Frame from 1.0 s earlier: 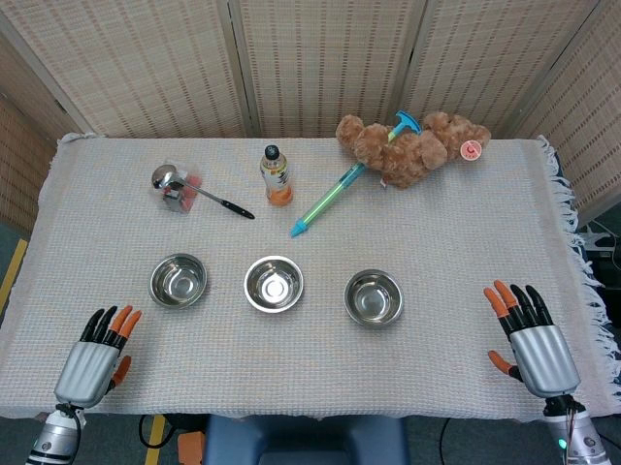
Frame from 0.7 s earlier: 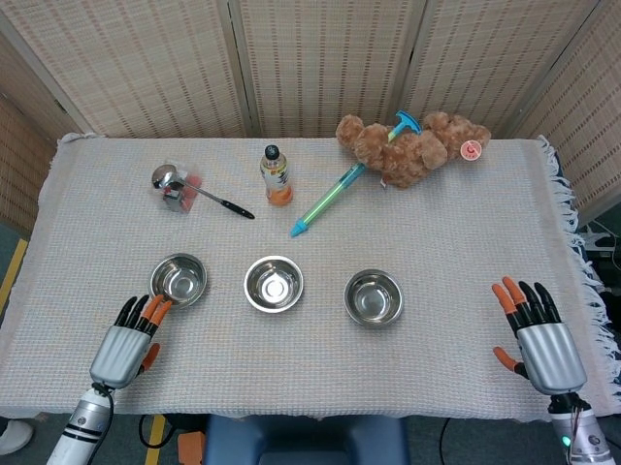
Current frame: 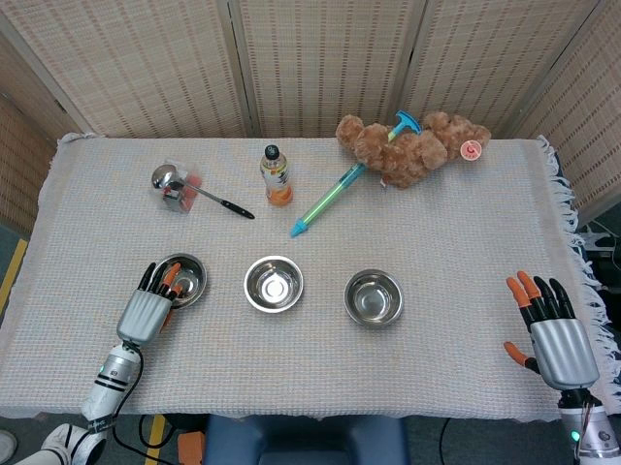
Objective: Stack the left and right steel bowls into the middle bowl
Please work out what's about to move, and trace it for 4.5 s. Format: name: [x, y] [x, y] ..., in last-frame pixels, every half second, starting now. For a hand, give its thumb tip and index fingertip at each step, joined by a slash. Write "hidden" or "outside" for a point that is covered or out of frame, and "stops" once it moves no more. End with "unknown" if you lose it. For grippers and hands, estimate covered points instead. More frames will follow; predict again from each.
steel bowl: [178, 281] [193, 269] [255, 281] [273, 285] stops
steel bowl: [374, 297] [374, 297] [374, 297] [374, 297] [374, 297] [374, 297] [355, 296] [306, 285] [276, 281] [272, 283]
left robot hand: [171, 313]/[180, 287] [183, 301]/[189, 282] [239, 307]/[248, 294] [262, 310]/[281, 286] [213, 317]/[236, 282] [138, 321]/[146, 279] [124, 319]/[129, 276] [115, 317]/[118, 273] [111, 316]/[112, 271] [111, 320]/[113, 275]
right robot hand: [506, 344]/[508, 279] [507, 343]/[511, 278] [509, 345]/[514, 280] [512, 345]/[519, 279] [486, 348]/[479, 285] [410, 338]/[394, 303] [375, 326]/[365, 303] [321, 315]/[312, 294] [293, 309]/[272, 279] [347, 305]/[321, 262]

